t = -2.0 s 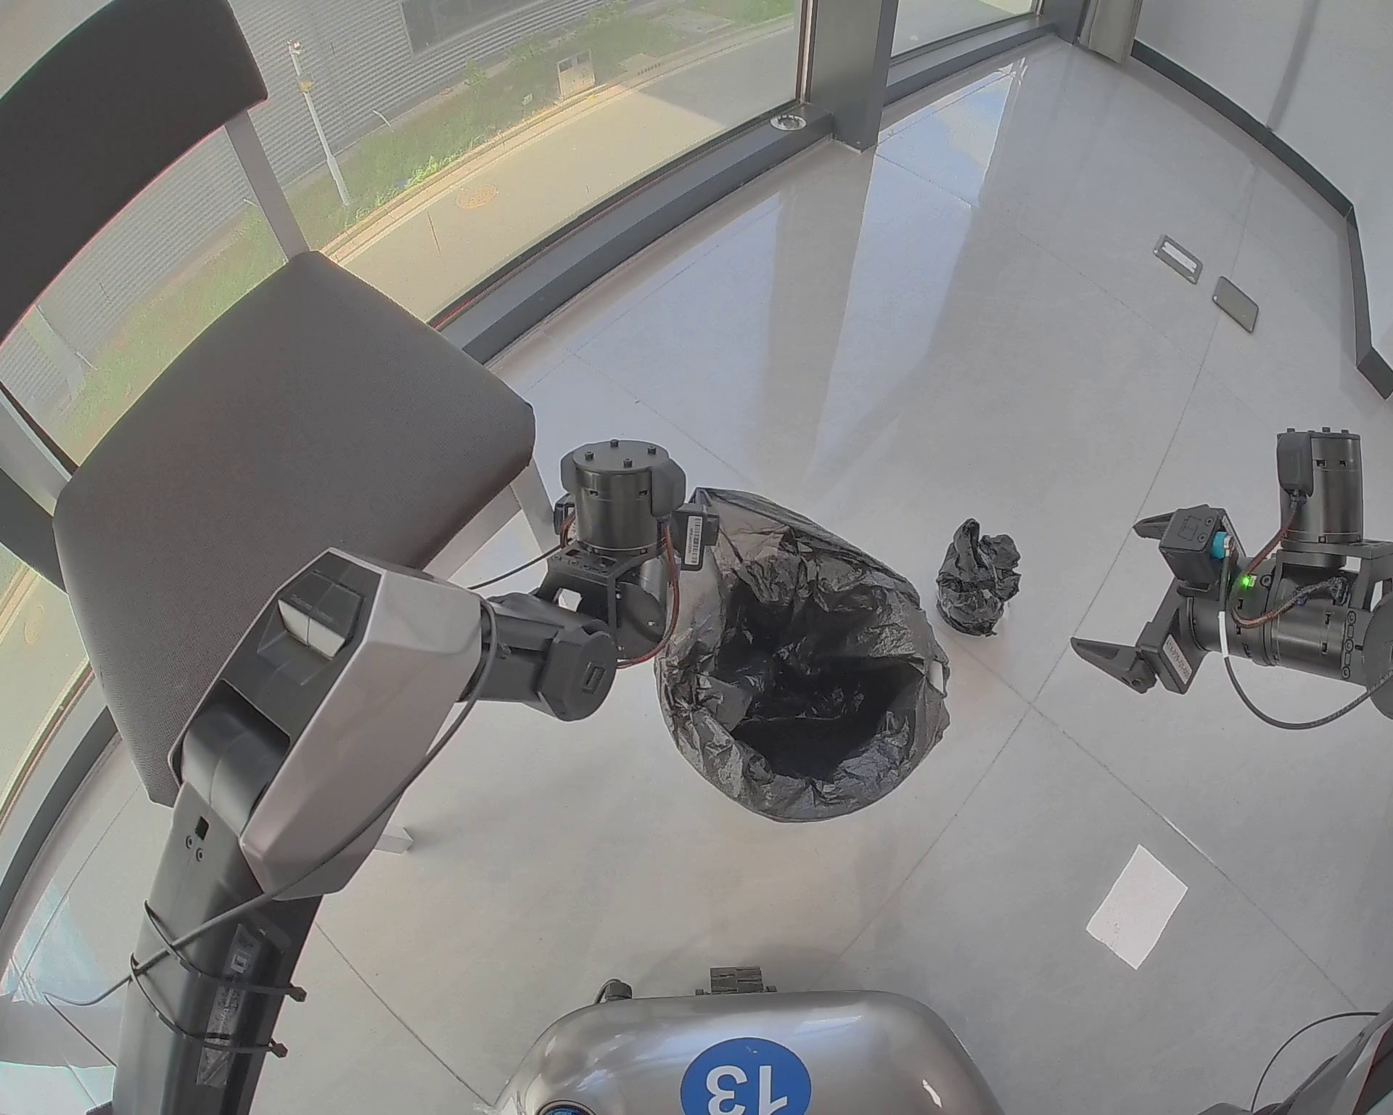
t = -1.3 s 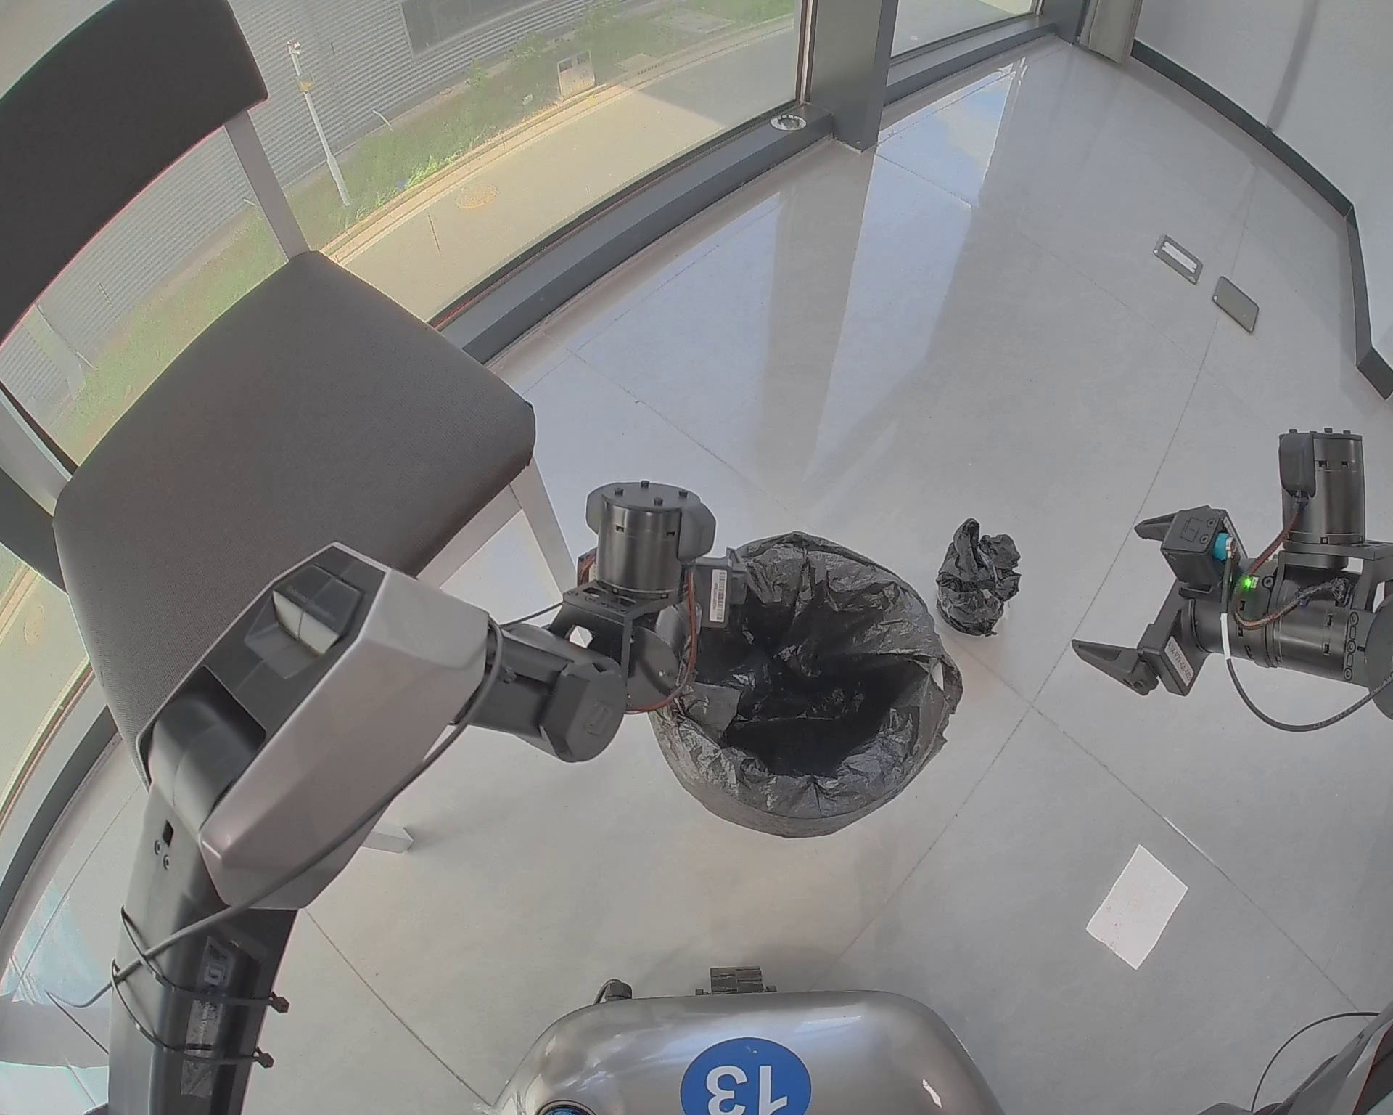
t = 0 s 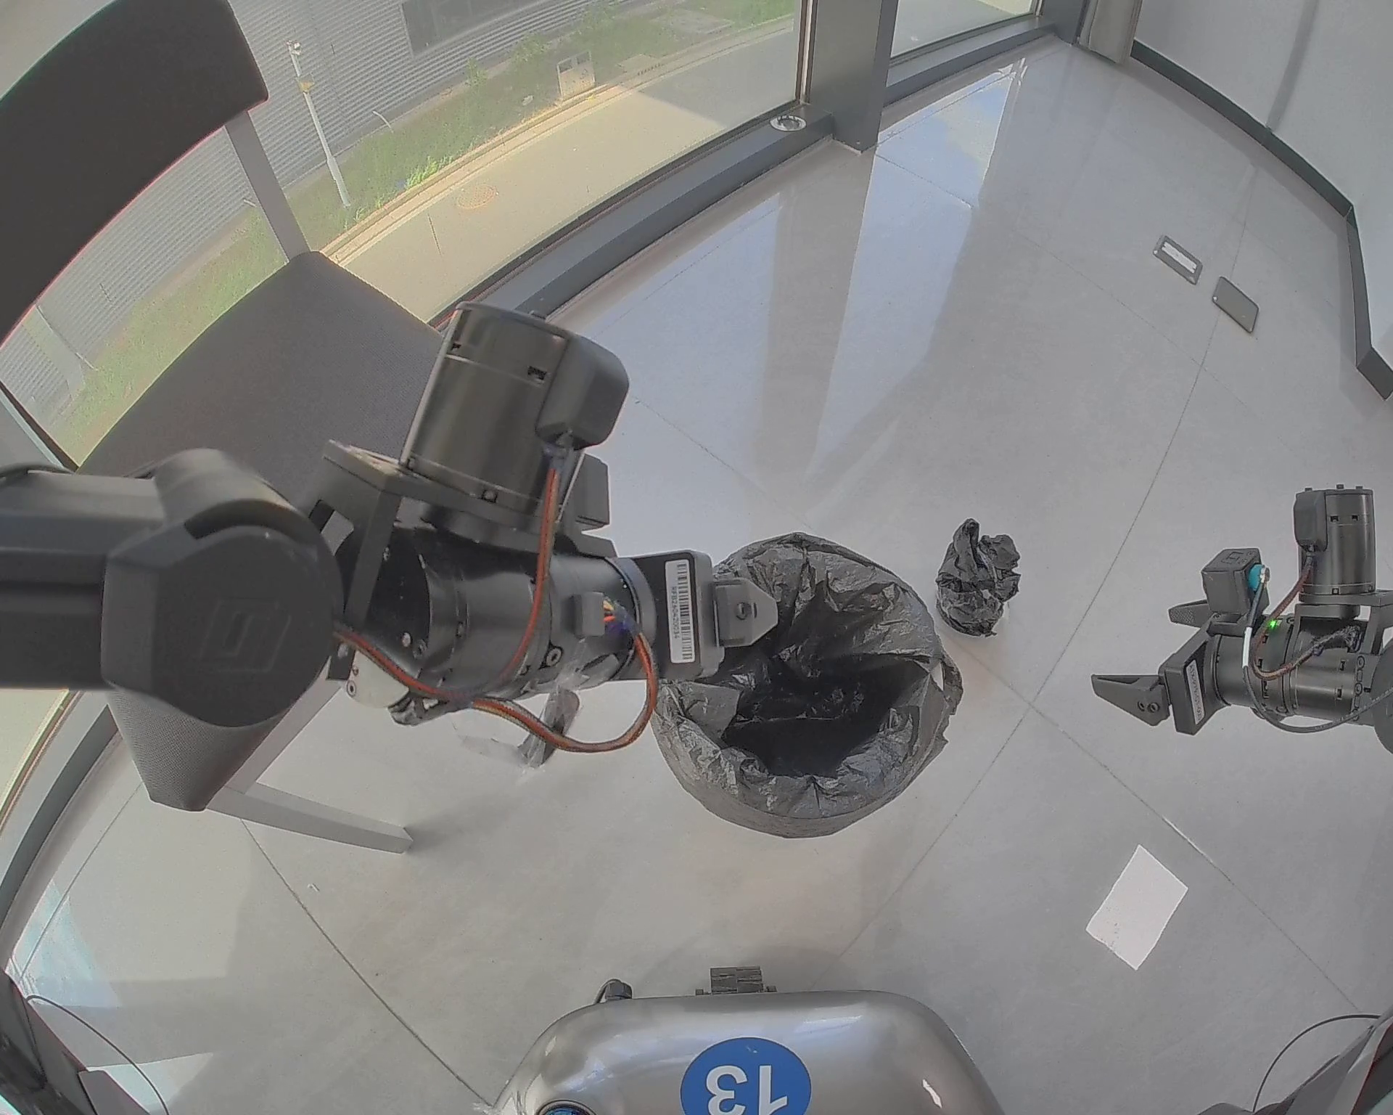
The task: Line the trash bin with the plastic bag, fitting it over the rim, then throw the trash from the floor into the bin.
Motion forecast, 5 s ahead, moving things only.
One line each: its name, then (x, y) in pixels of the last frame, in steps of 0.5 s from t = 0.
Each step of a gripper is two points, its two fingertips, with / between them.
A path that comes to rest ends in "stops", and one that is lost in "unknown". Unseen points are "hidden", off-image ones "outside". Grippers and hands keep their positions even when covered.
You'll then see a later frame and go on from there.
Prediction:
trash bin: (803, 682) (803, 682) (803, 699) (804, 709) stops
black plastic bin liner: (803, 684) (803, 684) (803, 701) (804, 711) stops
crumpled black plastic wad: (977, 579) (977, 579) (980, 592) (982, 599) (982, 603) (982, 605) (982, 605) (982, 605) (984, 603) (1009, 547) (1007, 470)
robot's left gripper: (614, 628)/(771, 618) (606, 610)/(761, 597) (583, 633)/(739, 635) (585, 607)/(742, 602) (587, 594)/(742, 588) (608, 592)/(761, 590) (616, 607)/(767, 608) (622, 598)/(774, 598) (620, 603)/(772, 605) (616, 601)/(768, 602) (553, 626)/(696, 626)
robot's right gripper: (1099, 678)/(1173, 616) (1105, 683)/(1180, 627) (1094, 676)/(1169, 623) (1081, 688)/(1154, 635) (1029, 644)/(1097, 598) (970, 620)/(1038, 583) (946, 610)/(1014, 568) (968, 620)/(1034, 580) (993, 617)/(997, 614) (1014, 570)/(1017, 568) (1038, 468)/(1042, 465)

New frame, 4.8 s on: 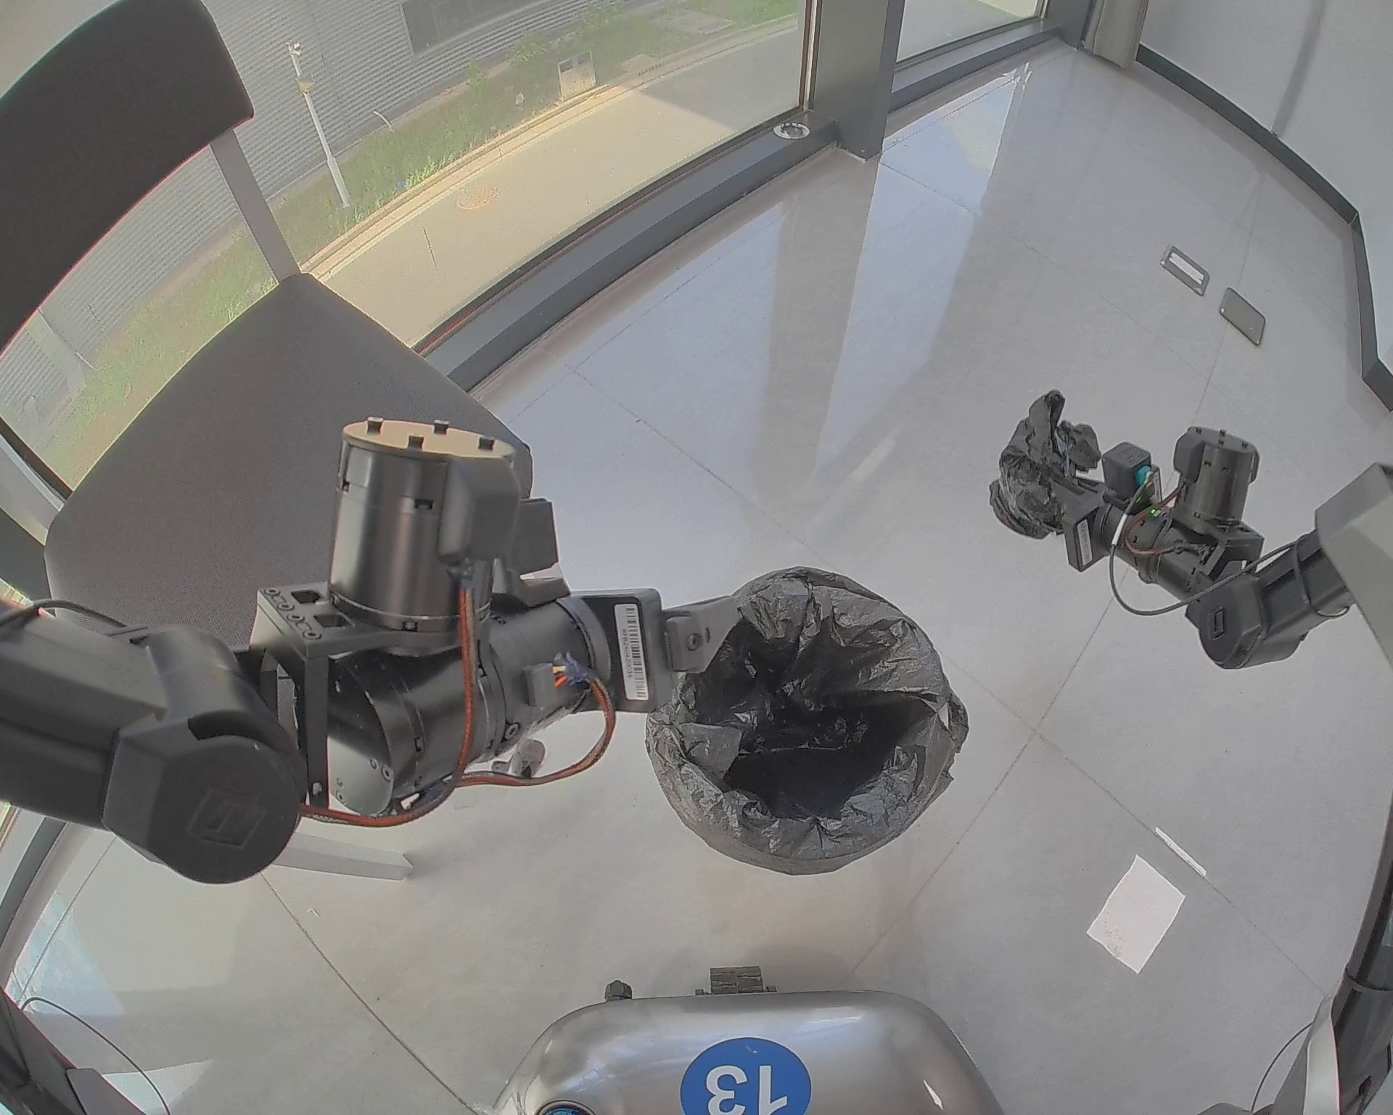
crumpled black plastic wad: (1040, 468) (958, 473) (926, 568) (890, 645) (838, 651) (807, 701) (794, 723) stops
robot's left gripper: (583, 610)/(730, 610) (536, 638)/(676, 645) (526, 646)/(661, 661) (523, 640)/(658, 654) (517, 621)/(651, 639) (512, 611)/(647, 628) (493, 510)/(635, 551) (208, 392)/(344, 405) outside/(43, 579) outside (2, 894)/(81, 908)
robot's right gripper: (1053, 483)/(1057, 480) (993, 489)/(998, 487) (974, 590)/(979, 586) (923, 681)/(927, 676) (861, 676)/(875, 661) (814, 699)/(902, 611) (962, 618)/(1058, 554) (1130, 529)/(1227, 489) (1300, 574)/(1388, 547) (1382, 843)/outside (1342, 908)/outside

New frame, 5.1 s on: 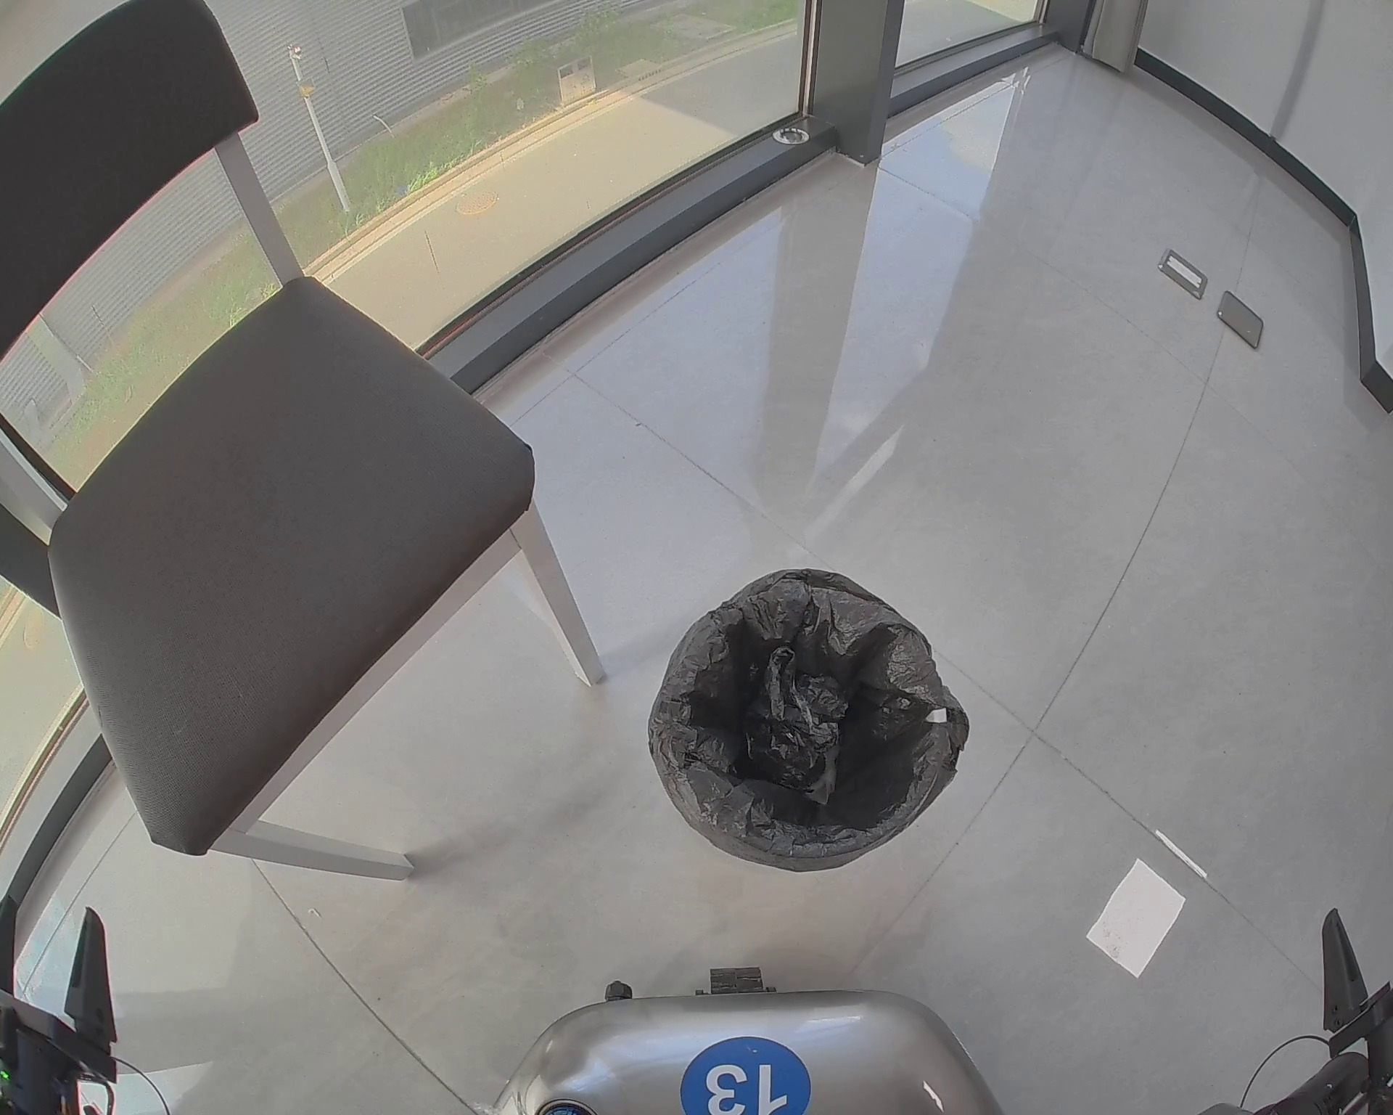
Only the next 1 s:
robot's left gripper: (14, 899)/(97, 916) (100, 941)/(204, 1007) (90, 933)/(192, 995)
robot's right gripper: (1339, 909)/outside (1306, 943)/(1384, 883) (1321, 927)/(1392, 882)

